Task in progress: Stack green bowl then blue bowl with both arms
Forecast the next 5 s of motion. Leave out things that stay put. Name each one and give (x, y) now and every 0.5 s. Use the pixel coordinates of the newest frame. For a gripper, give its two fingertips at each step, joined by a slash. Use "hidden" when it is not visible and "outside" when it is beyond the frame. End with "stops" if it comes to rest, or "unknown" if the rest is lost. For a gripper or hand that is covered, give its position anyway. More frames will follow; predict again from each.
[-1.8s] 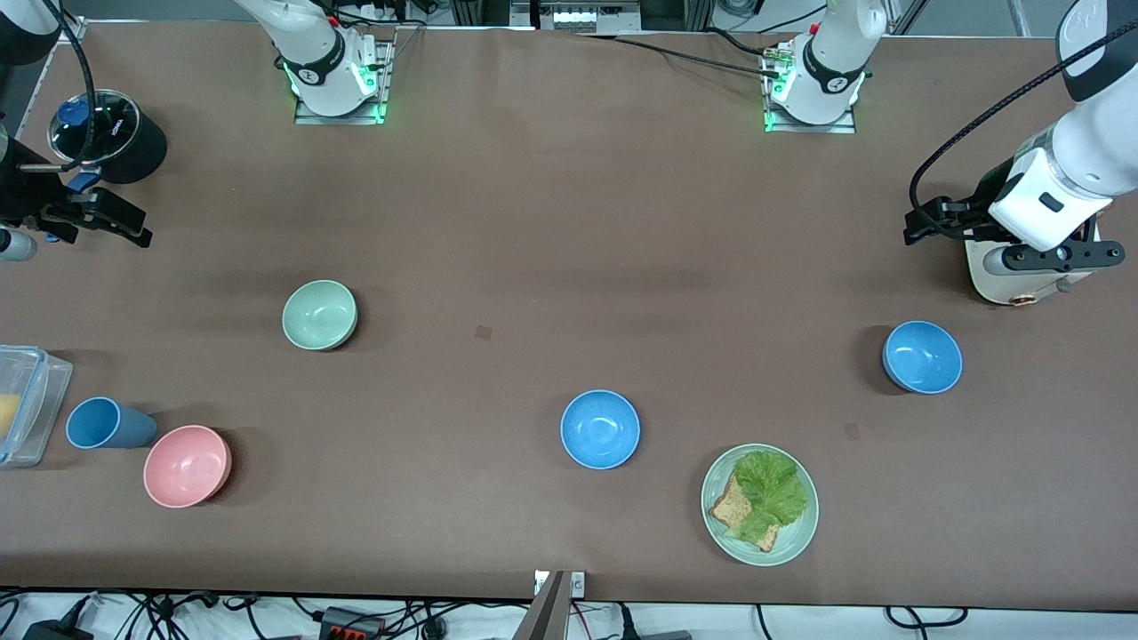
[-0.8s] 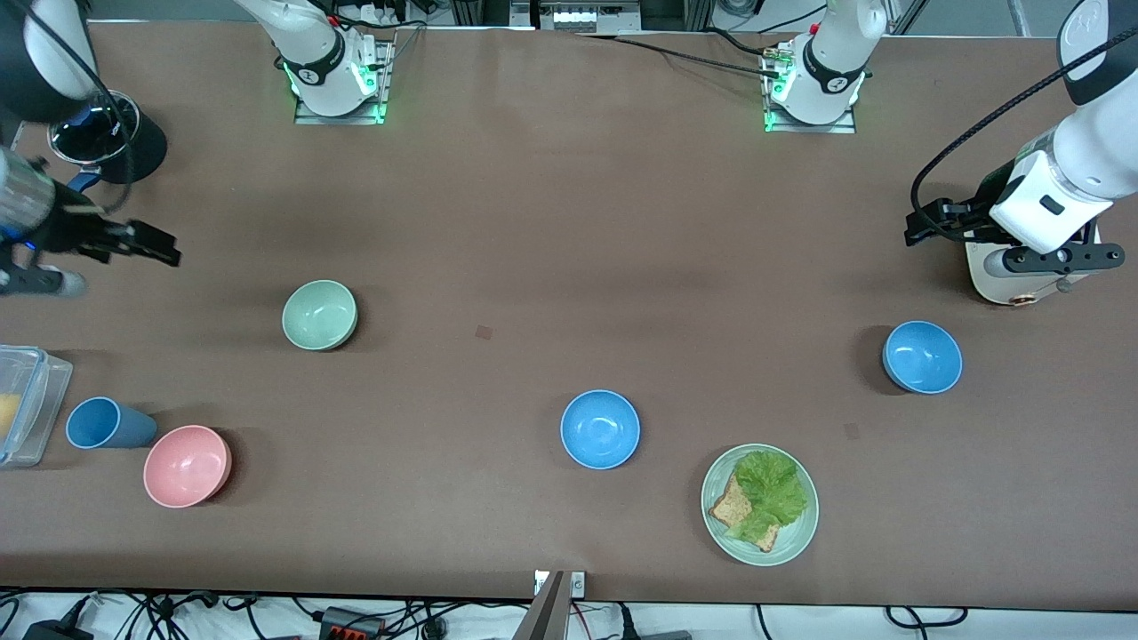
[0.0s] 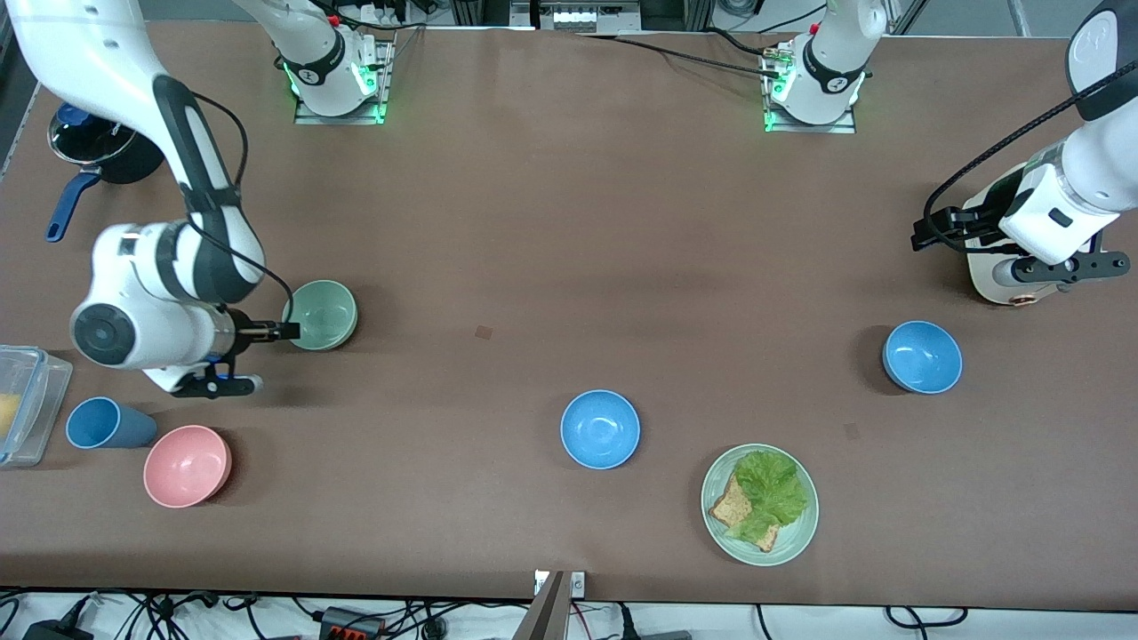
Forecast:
green bowl: (320, 315) (320, 315) (332, 323) (452, 299) (499, 289) (533, 281) (567, 273) stops
blue bowl: (921, 357) (921, 357) (921, 357) (921, 357) (921, 357) (921, 357) (921, 357) (916, 354) (902, 342) (881, 322) (803, 301)
robot's left gripper: (915, 245)/(977, 240) (918, 266)/(976, 259) (922, 322)/(974, 313) (941, 350)/(990, 345) (941, 368)/(987, 365) (934, 364)/(979, 366) (929, 354)/(968, 358) (938, 355)/(949, 356) (932, 354)/(934, 354) (918, 335)/(920, 335) (842, 311)/(844, 312)
robot's right gripper: (243, 332)/(292, 331) (274, 326)/(299, 326) (294, 322)/(296, 322) (400, 308)/(402, 308) (524, 277)/(526, 277) (533, 271)/(535, 271) (531, 274)/(547, 275) (462, 297)/(515, 307) (299, 333)/(357, 349) (172, 328)/(234, 341) (30, 305)/(99, 310)

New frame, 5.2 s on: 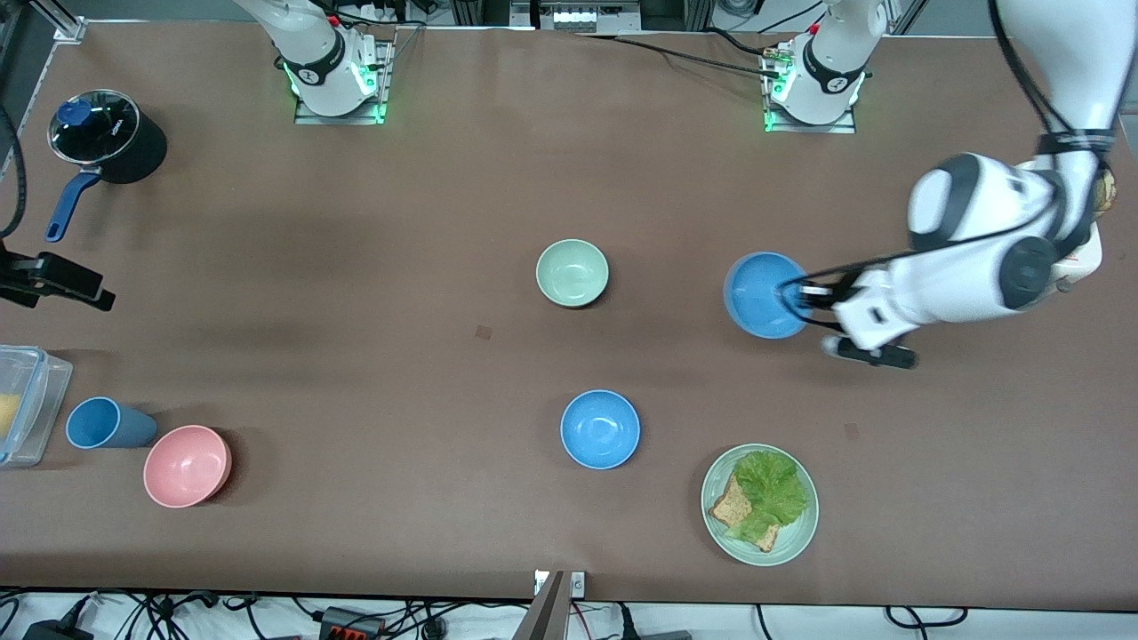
blue bowl: (768, 295) (636, 274) (589, 263) (582, 264) (575, 265) stops
robot's left gripper: (802, 303)/(805, 304) (669, 277)/(671, 277) (622, 262)/(625, 262) (606, 259)/(609, 259) (611, 265)/(614, 265) (610, 266)/(613, 266) (602, 266)/(605, 266) (603, 276)/(621, 272) (662, 294)/(684, 288) (731, 313)/(760, 311) (800, 319)/(850, 321)
robot's right gripper: (39, 300)/(108, 304) (52, 281)/(122, 284) (67, 255)/(135, 258) stops

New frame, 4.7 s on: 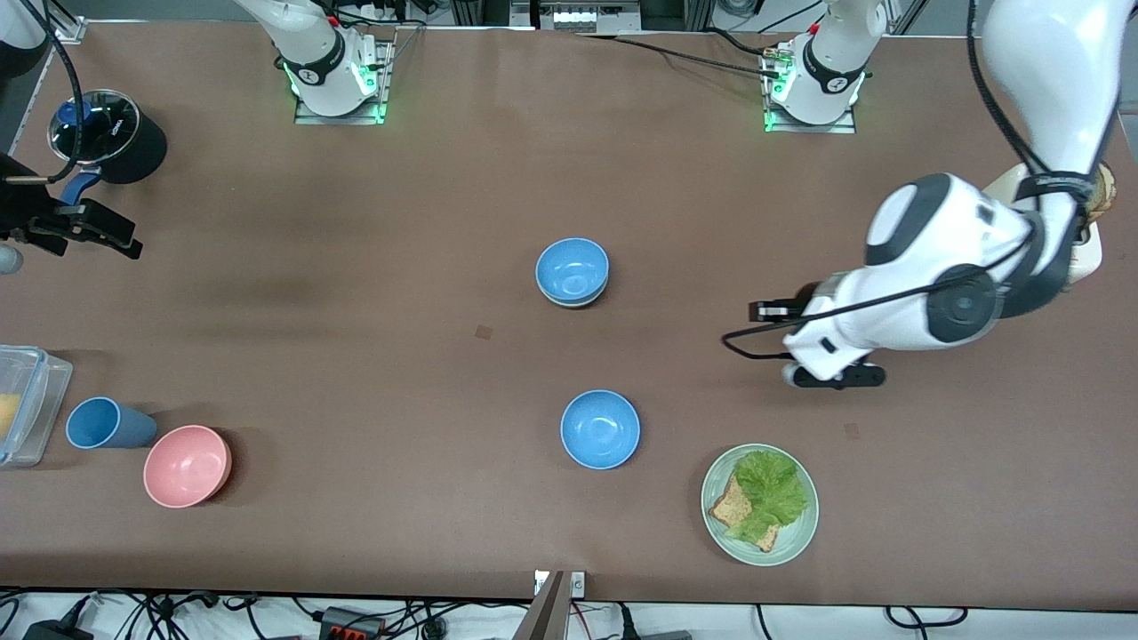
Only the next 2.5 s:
robot's left gripper: (756, 313)/(790, 313) (845, 307)/(906, 308) (919, 249)/(988, 241) (891, 227)/(961, 221) stops

